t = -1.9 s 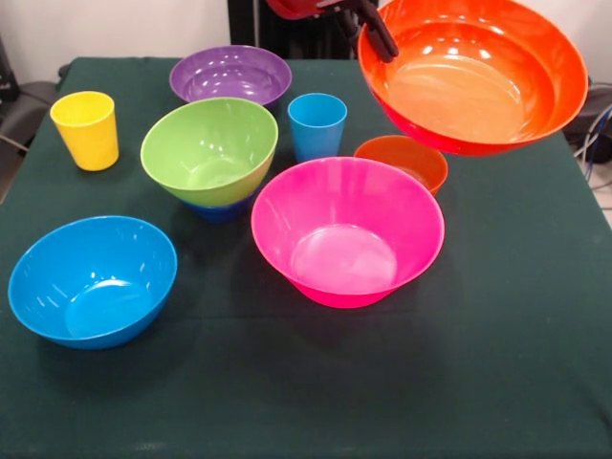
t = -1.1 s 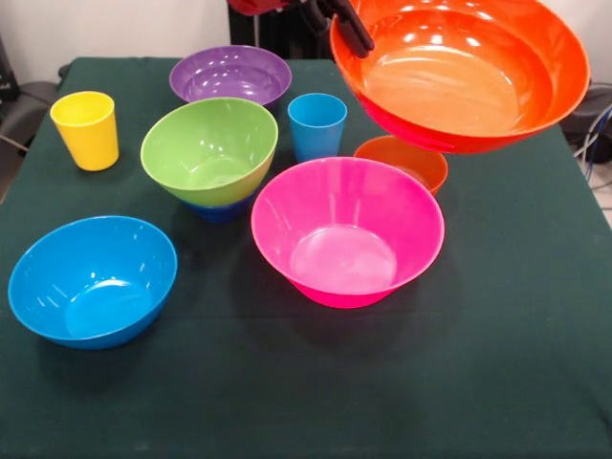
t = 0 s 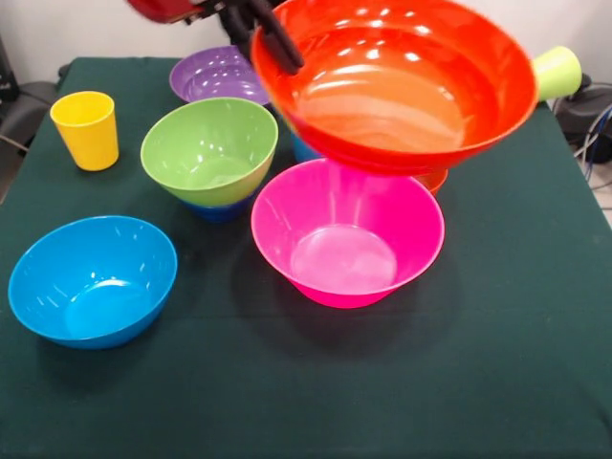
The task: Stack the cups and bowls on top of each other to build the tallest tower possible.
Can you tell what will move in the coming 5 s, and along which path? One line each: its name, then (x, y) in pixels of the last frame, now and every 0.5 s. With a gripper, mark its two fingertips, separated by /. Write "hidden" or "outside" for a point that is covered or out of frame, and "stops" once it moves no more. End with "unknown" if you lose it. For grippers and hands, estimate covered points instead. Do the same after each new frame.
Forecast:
large orange bowl: (394, 82) (326, 109) (297, 99) (259, 76) (211, 65) (166, 72) (151, 87) (180, 97) (201, 87) (209, 82) (220, 97)
gripper: (292, 68)/(292, 68) (229, 108)/(229, 108) (197, 104)/(197, 104) (168, 78)/(168, 78) (120, 69)/(120, 69) (62, 74)/(62, 74) (68, 95)/(68, 95) (106, 107)/(106, 107) (129, 96)/(129, 96) (139, 93)/(139, 93) (155, 113)/(155, 113)

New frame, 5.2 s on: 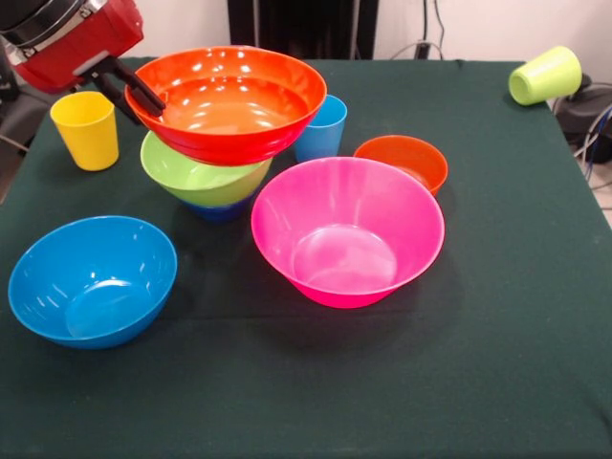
large orange bowl: (226, 104) (229, 108) (228, 112) (228, 116) (218, 119) (188, 120) (167, 124) (135, 115) (117, 94) (139, 71) (168, 63)
gripper: (156, 114)/(156, 114) (161, 118)/(161, 118) (157, 122)/(157, 122) (168, 130)/(168, 130) (147, 128)/(147, 128) (120, 129)/(120, 129) (99, 129)/(99, 129) (68, 118)/(68, 118) (57, 94)/(57, 94) (81, 68)/(81, 68) (115, 70)/(115, 70)

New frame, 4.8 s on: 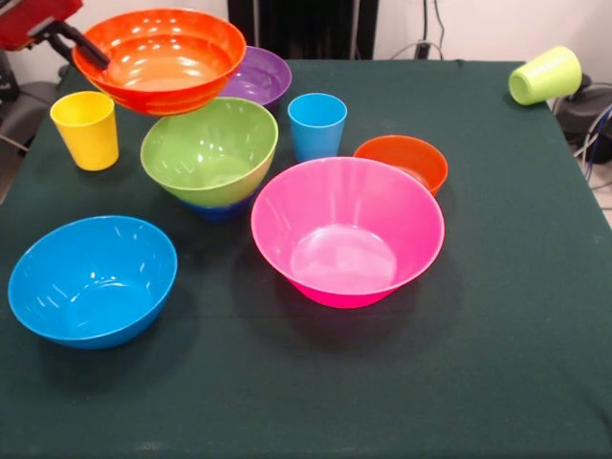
large orange bowl: (159, 61) (179, 65) (184, 64) (188, 74) (196, 78) (211, 80) (230, 82) (243, 85) (245, 93) (237, 98) (234, 98)
gripper: (99, 67)/(99, 67) (121, 72)/(121, 72) (126, 72)/(126, 72) (129, 79)/(129, 79) (137, 86)/(137, 86) (151, 88)/(151, 88) (170, 92)/(170, 92) (183, 94)/(183, 94) (183, 103)/(183, 103) (172, 107)/(172, 107) (170, 108)/(170, 108)

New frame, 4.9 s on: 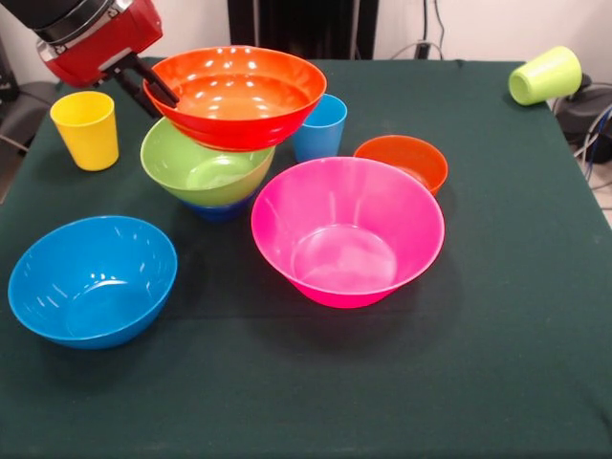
large orange bowl: (235, 98) (232, 98) (227, 99) (223, 100) (221, 109) (216, 121) (209, 131) (198, 134) (186, 131) (166, 125) (160, 112)
gripper: (170, 107)/(170, 107) (167, 107)/(167, 107) (163, 108)/(163, 108) (158, 109)/(158, 109) (161, 115)/(161, 115) (153, 130)/(153, 130) (147, 141)/(147, 141) (139, 143)/(139, 143) (124, 138)/(124, 138) (106, 130)/(106, 130) (94, 117)/(94, 117)

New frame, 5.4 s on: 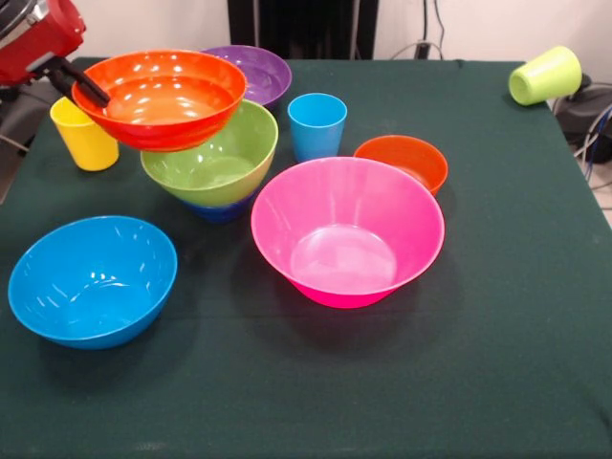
large orange bowl: (159, 100) (182, 98) (190, 99) (192, 99) (198, 100) (203, 101) (200, 107) (192, 118) stops
gripper: (102, 106)/(102, 106) (130, 104)/(130, 104) (135, 107)/(135, 107) (136, 107)/(136, 107) (142, 109)/(142, 109) (149, 110)/(149, 110) (144, 114)/(144, 114) (129, 127)/(129, 127) stops

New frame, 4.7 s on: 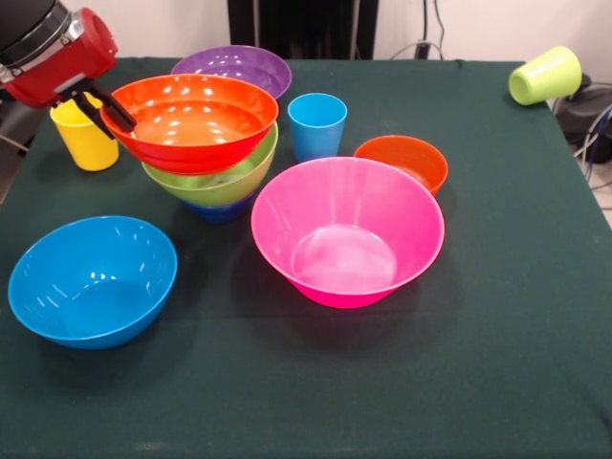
large orange bowl: (189, 123) (187, 118) (196, 111) (210, 109) (210, 126) (211, 126) (214, 126) (217, 126) (219, 126) (213, 130) (199, 135)
gripper: (129, 130)/(129, 130) (128, 125)/(128, 125) (136, 119)/(136, 119) (155, 113)/(155, 113) (170, 104)/(141, 123) (168, 102)/(139, 121) (171, 88)/(141, 107) (178, 76)/(147, 96) (183, 72)/(151, 93) (181, 69)/(148, 89) (192, 75)/(160, 95)

